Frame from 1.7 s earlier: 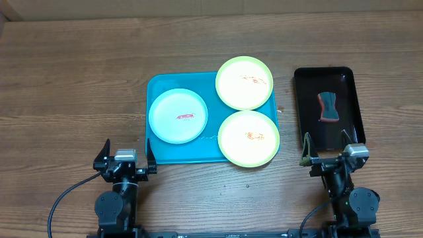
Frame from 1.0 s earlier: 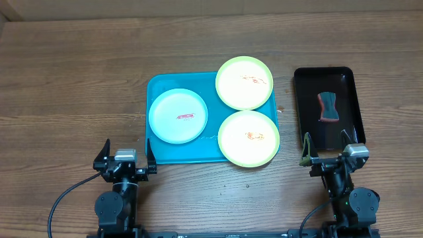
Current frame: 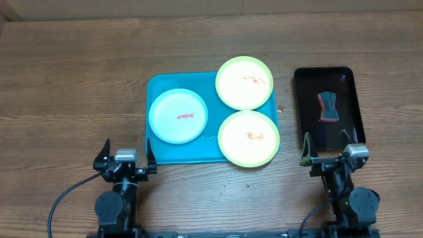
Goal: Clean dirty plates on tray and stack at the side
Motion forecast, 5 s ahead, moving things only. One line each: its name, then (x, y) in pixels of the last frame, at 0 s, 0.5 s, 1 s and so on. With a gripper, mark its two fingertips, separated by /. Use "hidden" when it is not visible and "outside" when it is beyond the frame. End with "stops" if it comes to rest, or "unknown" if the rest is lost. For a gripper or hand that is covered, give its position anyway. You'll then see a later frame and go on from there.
robot's left gripper: (110, 140)/(147, 140) (110, 140)/(147, 140) (110, 140)/(147, 140) (110, 140)/(147, 140) (110, 140)/(147, 140) (118, 138)/(154, 141) (108, 114)/(147, 118) (126, 101)/(159, 102) (143, 116)/(167, 108) (143, 111)/(165, 102) (143, 128)/(156, 120)
robot's right gripper: (305, 135)/(340, 132) (305, 135)/(340, 132) (305, 135)/(340, 132) (305, 135)/(340, 132) (307, 134)/(342, 132) (311, 130)/(348, 128) (317, 103)/(357, 102) (306, 91)/(343, 93) (307, 95)/(341, 102) (325, 103)/(357, 118) (324, 104)/(356, 119)

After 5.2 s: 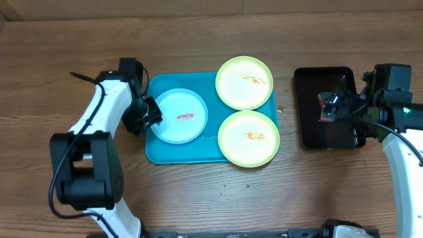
light blue plate: (178, 116) (178, 116) (179, 116) (180, 114) (180, 113) (180, 112) (181, 111) (181, 111) (184, 110) (189, 112) (191, 113)
green and red sponge: (329, 107) (329, 107) (329, 107) (329, 107) (329, 107) (329, 107) (329, 110) (315, 85) (230, 83) (209, 101) (201, 109)
robot's left gripper: (146, 131)/(158, 124) (150, 132)/(162, 127) (151, 128)/(160, 123) (154, 126)/(155, 126) (155, 125)/(155, 125) (155, 124)/(155, 124) (155, 123)/(155, 123) (155, 122)/(155, 122) (158, 122)/(158, 122) (165, 124)/(165, 124) (165, 124)/(165, 124)
robot's right gripper: (324, 104)/(356, 119) (324, 104)/(356, 119) (325, 104)/(356, 119) (331, 109)/(352, 120) (325, 96)/(344, 103) (326, 101)/(341, 103) (329, 108)/(330, 108) (322, 83)/(323, 83) (223, 76)/(223, 76) (203, 99)/(203, 99) (201, 104)/(201, 104)

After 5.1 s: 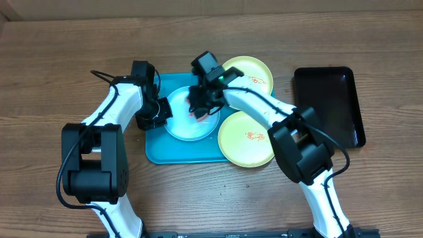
light blue plate: (191, 113) (191, 114) (194, 114) (194, 115) (194, 115) (194, 114) (194, 116) (194, 115) (192, 112) (182, 105) (167, 97)
green and red sponge: (198, 109) (186, 119) (210, 108) (199, 117) (199, 125) (198, 108) (196, 120) (215, 97) (246, 77) stops
robot's left gripper: (165, 124)/(165, 124) (165, 124)/(166, 124) (167, 123)/(167, 123) (166, 123)/(167, 123) (167, 123)/(167, 123) (167, 123)/(167, 123) (167, 123)/(167, 123) (165, 122)/(168, 121) (168, 116)/(168, 116) (156, 113)/(156, 113) (137, 100)/(137, 100)
robot's right gripper: (195, 105)/(195, 105) (184, 115)/(184, 115) (212, 102)/(212, 102) (189, 116)/(189, 116) (203, 118)/(203, 118) (196, 97)/(196, 97) (194, 125)/(194, 125) (208, 86)/(208, 86) (244, 70)/(244, 70) stops

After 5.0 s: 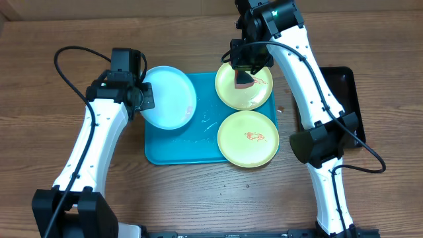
light blue plate: (167, 97) (157, 90) (151, 77) (157, 87) (163, 97) (145, 98) (107, 101) (97, 110) (100, 114) stops
green and red sponge: (244, 77) (244, 76) (244, 76) (244, 76) (243, 75) (243, 75) (243, 75) (243, 76) (245, 74) (261, 58) (319, 30)
robot's left gripper: (137, 100)/(137, 100) (139, 98)/(139, 98) (133, 87)/(133, 87) (136, 84)/(136, 84) (142, 90)/(142, 90) (126, 106)/(126, 106) (72, 117)/(73, 117) (78, 134)/(78, 134) (80, 147)/(95, 129) (71, 114)/(98, 96) (163, 84)/(192, 83)
robot's right gripper: (241, 69)/(241, 69) (241, 68)/(241, 68) (241, 69)/(241, 69) (241, 69)/(241, 69) (241, 69)/(241, 69) (240, 68)/(240, 68) (240, 68)/(240, 68) (241, 68)/(241, 68) (241, 68)/(241, 68) (260, 47)/(260, 47) (324, 24)/(324, 24)

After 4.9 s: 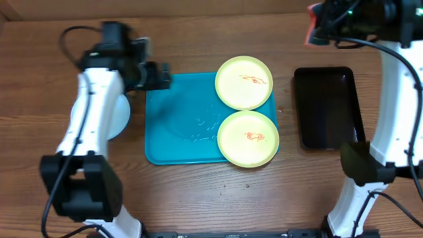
yellow plate: (249, 139) (249, 139) (249, 139) (247, 139) (238, 140) (230, 140) (206, 124) (198, 124) (202, 124) stops
green and red sponge: (317, 24) (324, 50) (331, 76) (336, 96) (335, 94) (334, 93) (278, 90) (235, 99) (225, 110) (217, 121) (212, 122)
robot's left gripper: (144, 83)/(174, 80) (185, 108)/(212, 108) (212, 136)/(226, 136) (212, 143)/(220, 143) (215, 145)/(215, 145) (199, 139)/(199, 139) (176, 122)/(176, 122) (165, 130)/(174, 129) (176, 129)/(176, 129) stops
robot's right gripper: (319, 22)/(319, 22) (345, 72)/(345, 72) (338, 93)/(338, 93) (338, 92)/(338, 92) (339, 92)/(339, 92) (332, 87)/(332, 87) (269, 85)/(269, 85) (230, 94)/(230, 94) (223, 101)/(223, 101) (213, 117)/(213, 117) (211, 117)/(211, 117)

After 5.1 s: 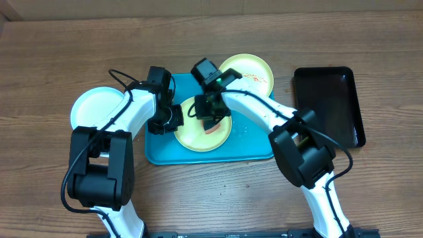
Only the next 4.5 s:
yellow plate: (202, 123) (202, 124) (200, 124) (198, 124) (197, 122) (195, 119) (194, 118) (194, 118) (192, 124) (192, 124)
green and red sponge: (211, 122) (204, 130) (201, 134) (198, 139) (194, 134) (190, 126) (202, 131) (208, 109) (200, 129) (214, 110)
robot's left gripper: (174, 130)/(174, 130) (174, 130)/(174, 130) (171, 130)/(172, 130) (170, 129)/(170, 129) (170, 129)/(170, 129) (168, 128)/(168, 128) stops
robot's right gripper: (205, 117)/(205, 117) (201, 124)/(201, 124) (216, 114)/(216, 114) (192, 134)/(192, 134) (218, 117)/(218, 117) (192, 114)/(192, 114) (207, 129)/(207, 129) (206, 104)/(206, 104) (195, 126)/(195, 126) (209, 107)/(209, 107)

